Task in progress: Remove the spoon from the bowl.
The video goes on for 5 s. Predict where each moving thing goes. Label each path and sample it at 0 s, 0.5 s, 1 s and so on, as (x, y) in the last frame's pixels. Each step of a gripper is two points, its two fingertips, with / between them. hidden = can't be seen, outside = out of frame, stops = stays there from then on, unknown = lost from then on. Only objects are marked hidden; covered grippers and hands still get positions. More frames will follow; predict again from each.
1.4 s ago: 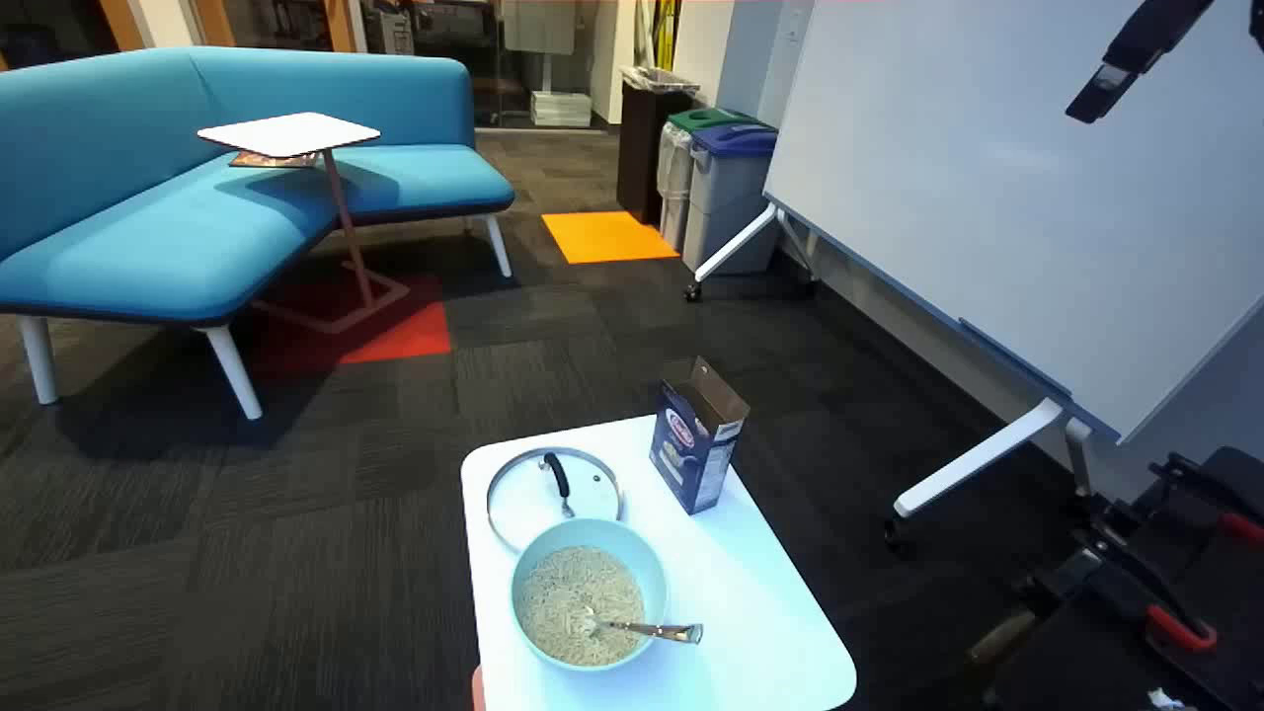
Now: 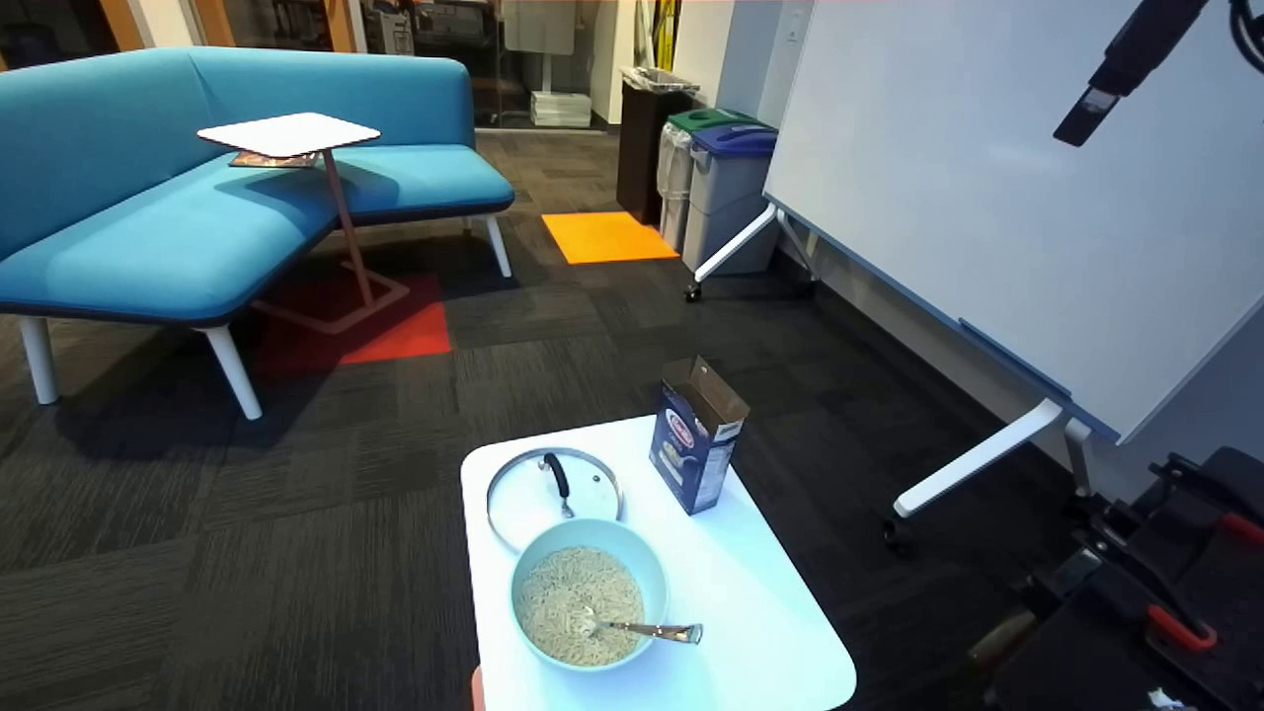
gripper: (1074, 126)/(1067, 140) (997, 259)/(991, 308) (961, 287)/(953, 336) (858, 401)/(838, 442) (773, 534)/(739, 564) (774, 566)/(736, 586) (770, 602)/(727, 620) (740, 620)/(688, 630) (718, 632)/(658, 635) (691, 653)/(662, 654) (673, 653)/(669, 653)

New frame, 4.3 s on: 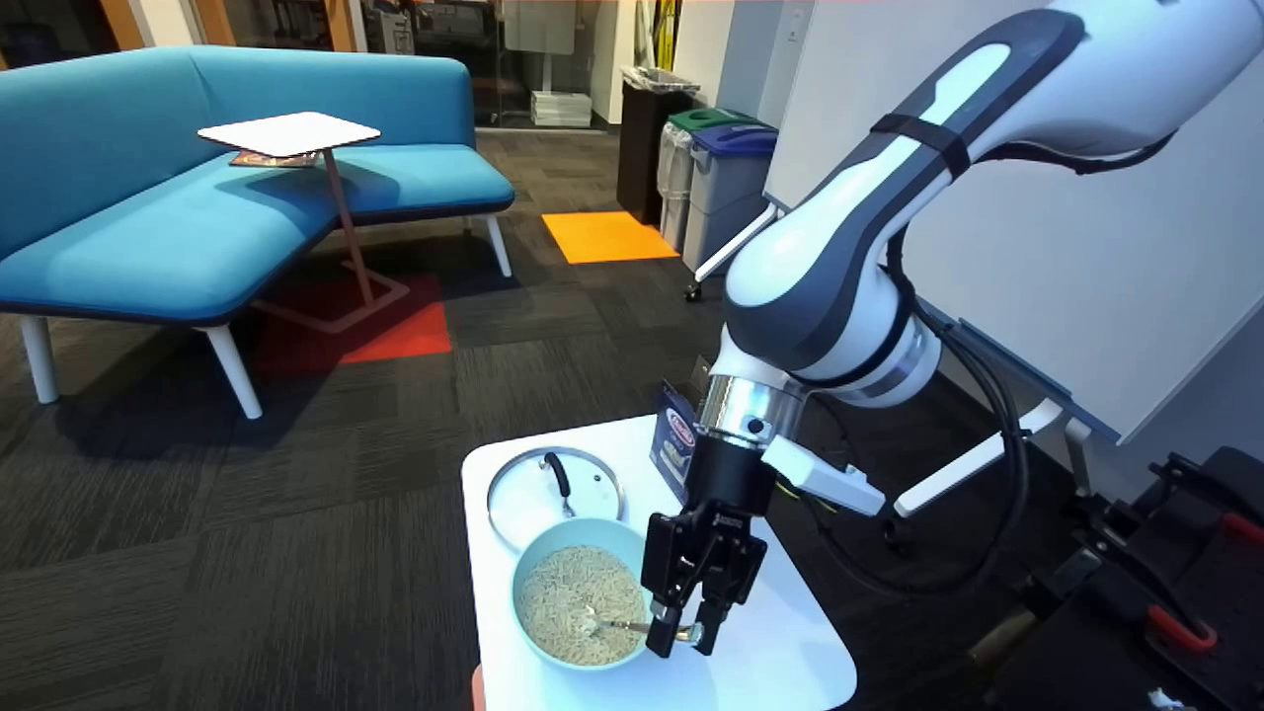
metal spoon: (638, 628) (632, 624) (630, 615) (651, 585) (656, 577) (662, 548) (700, 533) (738, 518) (736, 532) (714, 559) (707, 591)
gripper: (700, 650)/(659, 651) (674, 653)/(669, 653) (685, 642)/(681, 643) (720, 609)/(717, 610) (712, 605)/(709, 608) (723, 580)/(720, 584) (788, 528)/(785, 530) (796, 541)/(793, 542) (791, 565)/(789, 565) (765, 592)/(763, 593) (768, 610)/(744, 618)

